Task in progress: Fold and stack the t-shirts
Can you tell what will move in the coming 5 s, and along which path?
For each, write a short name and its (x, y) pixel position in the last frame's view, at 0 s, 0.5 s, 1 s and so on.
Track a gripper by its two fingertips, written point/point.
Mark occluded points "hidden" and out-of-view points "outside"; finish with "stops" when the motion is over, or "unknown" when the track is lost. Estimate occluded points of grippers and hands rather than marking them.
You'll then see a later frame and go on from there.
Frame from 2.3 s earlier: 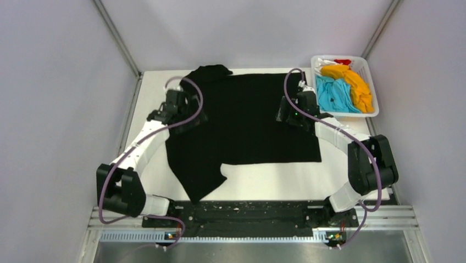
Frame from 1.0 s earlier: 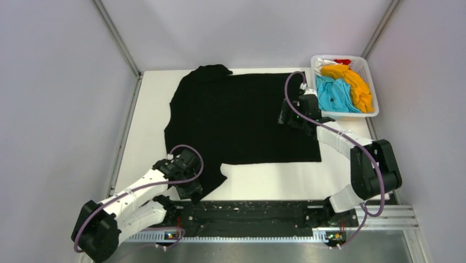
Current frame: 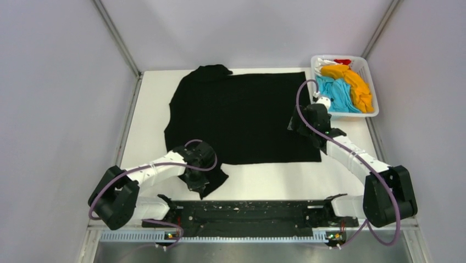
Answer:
black t-shirt: (236, 123) (236, 122) (236, 123) (237, 126) (238, 127) (239, 128) (240, 122) (240, 117) stops
robot's left gripper: (201, 191)/(201, 191) (196, 183)/(196, 183) (198, 176)/(198, 176) (192, 189)/(192, 189) (194, 193)/(194, 193) (205, 165)/(205, 165) (198, 134)/(198, 134) (194, 113)/(194, 113) (194, 106)/(194, 106) (191, 105)/(196, 102) (186, 107)/(202, 97)
robot's right gripper: (291, 122)/(311, 128) (307, 151)/(326, 161) (312, 156)/(318, 160) (316, 169)/(316, 169) (314, 175)/(314, 175) (309, 161)/(310, 161) (312, 147)/(313, 147) (313, 136)/(313, 137) (313, 129)/(313, 129) (311, 122)/(314, 124) (297, 114)/(315, 123)

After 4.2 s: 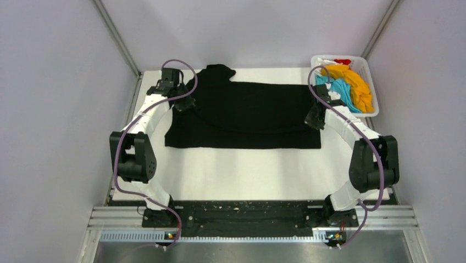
black t-shirt: (240, 113) (240, 113) (240, 113) (240, 116) (237, 136) (236, 144) stops
robot's left gripper: (193, 105)/(193, 105) (185, 103)/(201, 93) (190, 115)/(205, 105) (188, 131)/(202, 120) (180, 162)/(195, 149) (174, 154)/(190, 140) (182, 85)/(198, 76) (195, 83)/(210, 77) (200, 87)/(215, 81) (204, 91)/(213, 87) (204, 93)/(204, 93)
robot's right gripper: (312, 126)/(313, 126) (307, 117)/(318, 122) (281, 119)/(300, 125) (272, 126)/(290, 130) (271, 149)/(290, 152) (275, 147)/(295, 150) (283, 119)/(304, 126) (284, 119)/(303, 125) (282, 121)/(301, 128) (282, 126)/(301, 132) (284, 125)/(303, 132)

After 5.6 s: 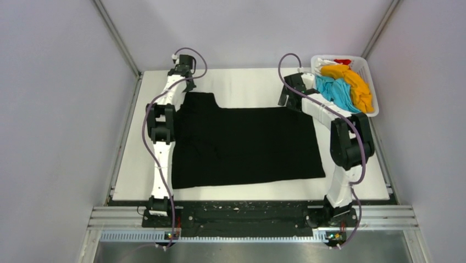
robot's left gripper: (186, 91)/(186, 91) (181, 89)/(181, 89) (186, 87)/(186, 87) (191, 92)/(191, 92) (192, 96)/(192, 96) (191, 110)/(191, 110) (187, 125)/(187, 125) (188, 140)/(188, 140) (188, 166)/(193, 165) (188, 159)/(208, 152) (201, 153)/(220, 146)
robot's right gripper: (286, 103)/(306, 109) (284, 92)/(301, 97) (287, 94)/(299, 97) (293, 96)/(295, 97) (296, 98)/(296, 98) (299, 101)/(300, 101) (302, 100)/(302, 100) (304, 93)/(304, 93) (305, 115)/(308, 115) (292, 109)/(313, 113) (286, 114)/(306, 117)

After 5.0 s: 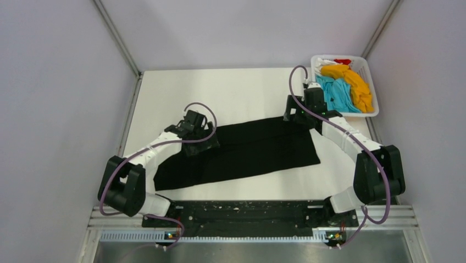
black t-shirt: (237, 153) (237, 153) (237, 153) (237, 152) (240, 133) (244, 127) (244, 126) (244, 126) (244, 126) (244, 126) (242, 130)
robot's left gripper: (200, 153)/(218, 146) (219, 160)/(237, 156) (214, 155)/(233, 155) (193, 150)/(209, 139) (208, 113)/(220, 101) (245, 84)/(253, 74) (238, 77)/(250, 70) (227, 117)/(243, 112) (213, 178)/(228, 175) (221, 184)/(227, 182) (224, 186)/(224, 186)
robot's right gripper: (286, 115)/(306, 117) (287, 113)/(308, 115) (288, 113)/(309, 114) (272, 123)/(291, 121) (264, 139)/(283, 137) (244, 170)/(260, 162) (253, 152)/(272, 150) (267, 162)/(286, 164) (271, 172)/(288, 177) (275, 175)/(282, 177) (276, 182)/(276, 183)

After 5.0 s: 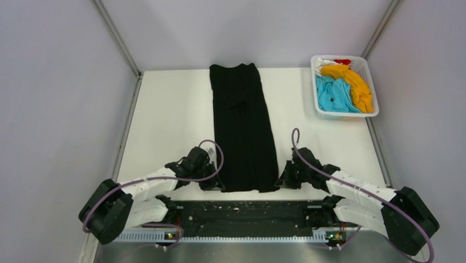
black t-shirt: (242, 130) (242, 127) (242, 121) (241, 114) (241, 111) (241, 110) (241, 110) (241, 110) (242, 110) (241, 111) (239, 116)
robot's left gripper: (224, 188)/(224, 188) (226, 187)/(226, 187) (227, 151)/(227, 151) (222, 126)/(222, 126) (220, 117)/(220, 117) (212, 117)/(223, 111) (203, 130)/(219, 122) (208, 151)/(220, 144) (219, 147)/(219, 147) (219, 147)/(219, 147) (214, 164)/(214, 164)
robot's right gripper: (276, 185)/(276, 185) (271, 182)/(272, 182) (263, 149)/(263, 149) (264, 121)/(264, 121) (263, 111)/(264, 111) (258, 106)/(264, 108) (259, 118)/(275, 122) (264, 134)/(279, 140) (265, 135)/(278, 140) (270, 140)/(274, 142) (274, 159)/(274, 160)

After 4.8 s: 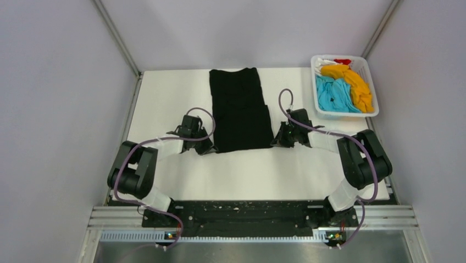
black t-shirt: (240, 112) (238, 121) (235, 120) (233, 111) (234, 109) (234, 110) (234, 110) (218, 107) (186, 102) (165, 98) (164, 98)
robot's left gripper: (218, 150)/(218, 150) (212, 165)/(212, 165) (208, 125)/(208, 125) (201, 97)/(201, 97) (206, 91)/(206, 91) (199, 95)/(212, 85) (207, 112)/(214, 108) (202, 110)/(202, 110) (162, 102)/(162, 102) (142, 100)/(142, 100) (136, 100)/(144, 95)
robot's right gripper: (272, 144)/(272, 144) (274, 160)/(274, 160) (269, 117)/(270, 117) (263, 90)/(263, 90) (261, 87)/(261, 87) (260, 84)/(272, 92) (267, 92)/(282, 97) (272, 97)/(288, 102) (277, 100)/(294, 103) (282, 98)/(300, 102) (283, 99)/(302, 102)

